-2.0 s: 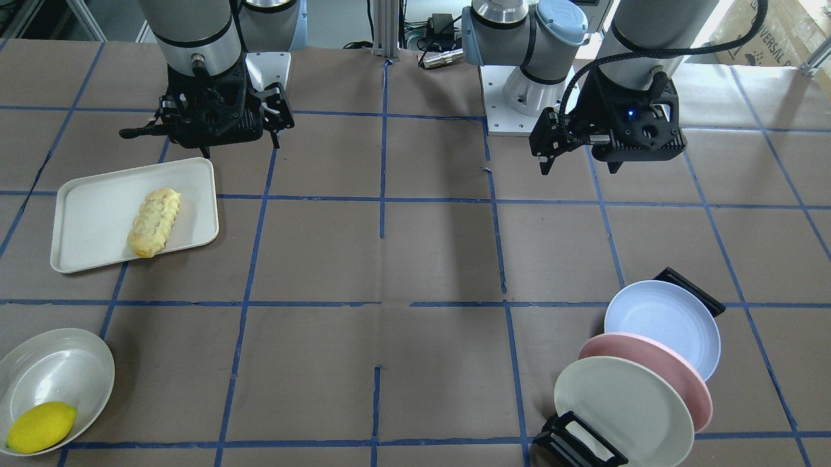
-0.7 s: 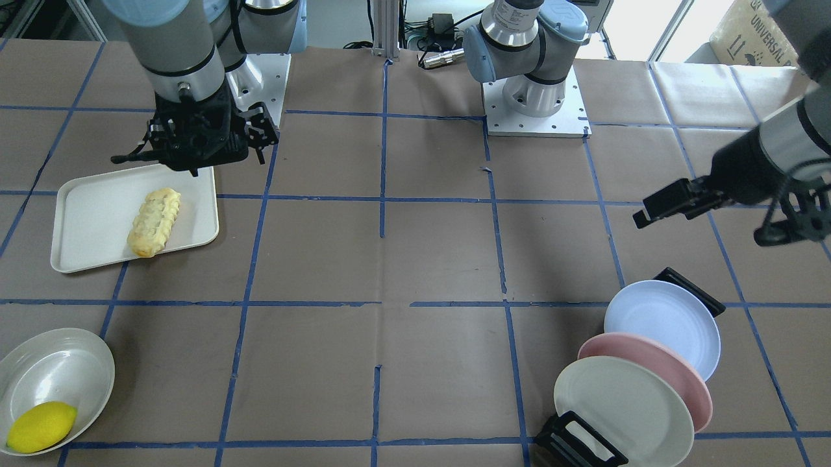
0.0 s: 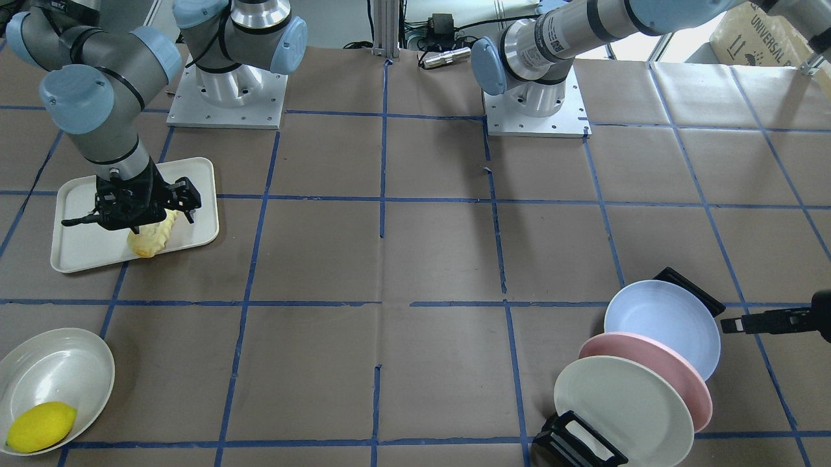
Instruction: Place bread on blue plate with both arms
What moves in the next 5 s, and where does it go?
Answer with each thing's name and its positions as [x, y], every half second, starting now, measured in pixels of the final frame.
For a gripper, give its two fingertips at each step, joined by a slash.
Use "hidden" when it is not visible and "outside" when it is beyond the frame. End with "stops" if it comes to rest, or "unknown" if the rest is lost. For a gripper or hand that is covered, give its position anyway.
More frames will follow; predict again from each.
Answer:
yellow bread loaf: [154, 222] [154, 212] [153, 203] [151, 188] [147, 143] [150, 140] [153, 137] [156, 135] [154, 136] [159, 139] [168, 143]
light blue plate: [662, 335] [661, 332] [660, 329] [661, 322] [669, 284] [582, 279] [496, 273] [417, 271] [385, 291] [372, 302] [367, 309]
robot's left gripper: [753, 323]/[722, 326] [722, 341]/[696, 340] [699, 335]/[685, 334] [698, 330]/[694, 330] [710, 286]/[706, 285] [653, 219]/[649, 218] [541, 215]/[536, 214] [458, 270]/[453, 270] [423, 288]/[417, 287] [438, 298]/[421, 297] [501, 284]/[453, 283]
robot's right gripper: [190, 220]/[139, 230] [169, 229]/[125, 236] [167, 225]/[152, 226] [158, 202]/[150, 203] [157, 159]/[148, 159] [177, 150]/[167, 150] [173, 151]/[164, 151] [164, 152]/[154, 152] [162, 152]/[152, 152] [164, 152]/[154, 152] [181, 161]/[170, 162]

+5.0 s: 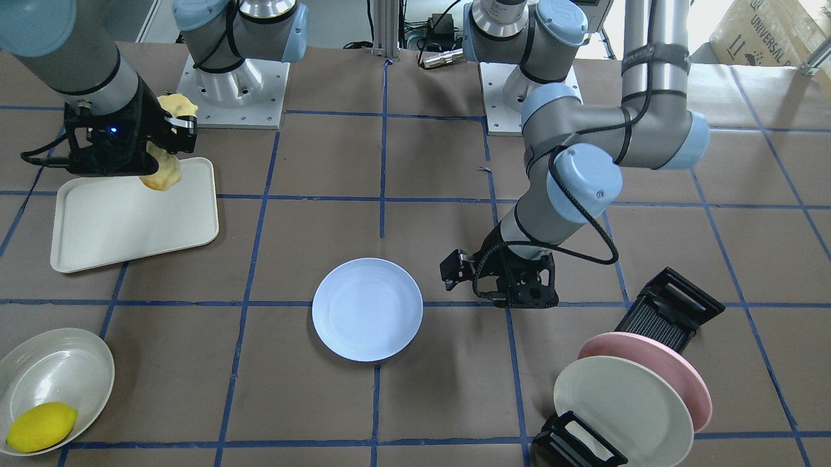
yellow bread loaf: [168, 143] [246, 207] [324, 272] [370, 310] stops
robot's left gripper: [501, 284]/[453, 283] [574, 225]/[521, 224] [604, 180]/[547, 182] [617, 174]/[557, 176] [619, 175]/[559, 177] [623, 177]/[561, 179] [624, 177]/[561, 178] [617, 177]/[555, 177] stops
robot's right gripper: [181, 161]/[170, 162] [284, 208]/[274, 209] [349, 279]/[341, 280] [372, 314]/[363, 316] [376, 319]/[338, 324] [343, 300]/[288, 312] [248, 228]/[191, 243] [226, 161]/[165, 172] [263, 155]/[202, 172] stops

